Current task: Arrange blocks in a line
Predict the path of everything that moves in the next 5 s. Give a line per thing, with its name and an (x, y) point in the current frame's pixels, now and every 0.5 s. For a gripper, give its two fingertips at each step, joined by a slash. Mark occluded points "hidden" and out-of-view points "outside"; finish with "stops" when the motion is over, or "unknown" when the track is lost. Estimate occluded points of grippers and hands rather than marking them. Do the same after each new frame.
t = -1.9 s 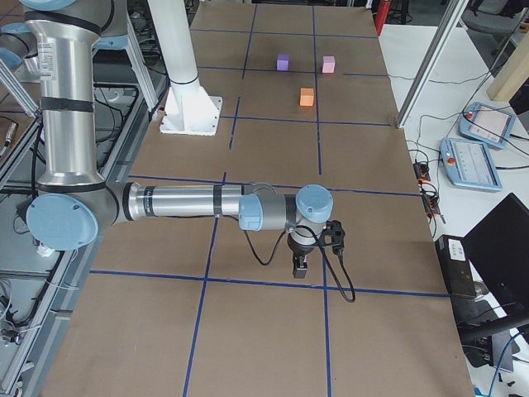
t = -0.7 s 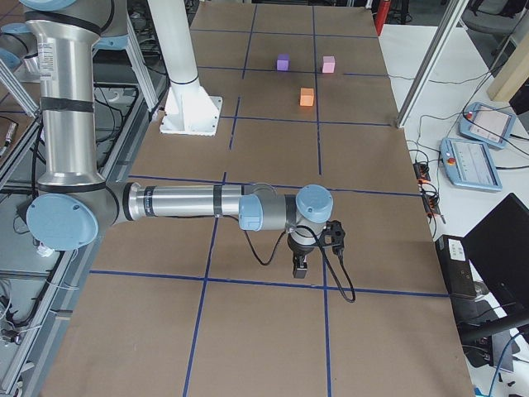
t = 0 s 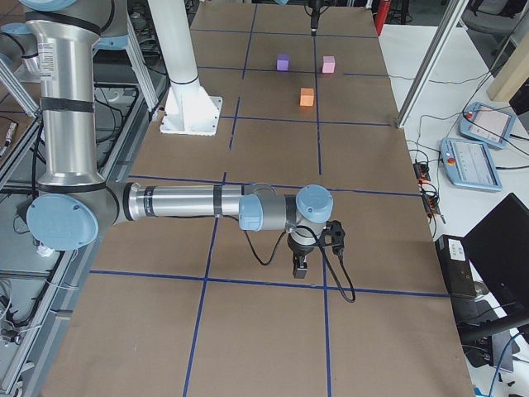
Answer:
orange block: (307, 97) (307, 97) (307, 97) (307, 97) (307, 97) (307, 97) (306, 91) (302, 77) (304, 66) (312, 61) (311, 60)
right gripper: (313, 36)/(313, 31) (311, 59)/(312, 52) (309, 81)/(310, 74) (307, 93)/(308, 86) (306, 97)/(306, 90) (304, 101)/(305, 94) (302, 96)/(303, 91) (298, 80)/(299, 75) (300, 70)/(300, 65) (308, 64)/(308, 59) (307, 62)/(308, 58)

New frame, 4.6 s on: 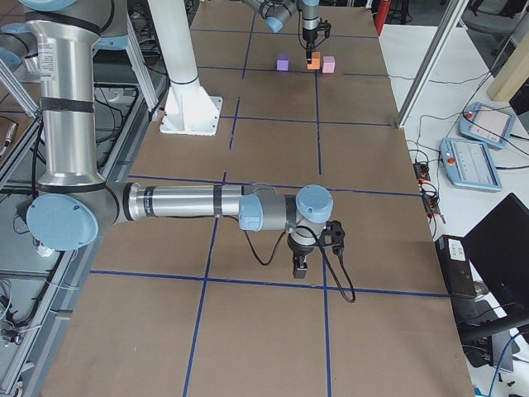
right gripper: (309, 64)/(309, 59) (307, 62)/(307, 58) (305, 61)/(306, 56) (303, 60)/(304, 55) (303, 61)/(304, 57) (303, 62)/(304, 58) (303, 63)/(303, 58) (304, 60)/(304, 55) (308, 47)/(308, 41) (315, 22)/(315, 17) outside

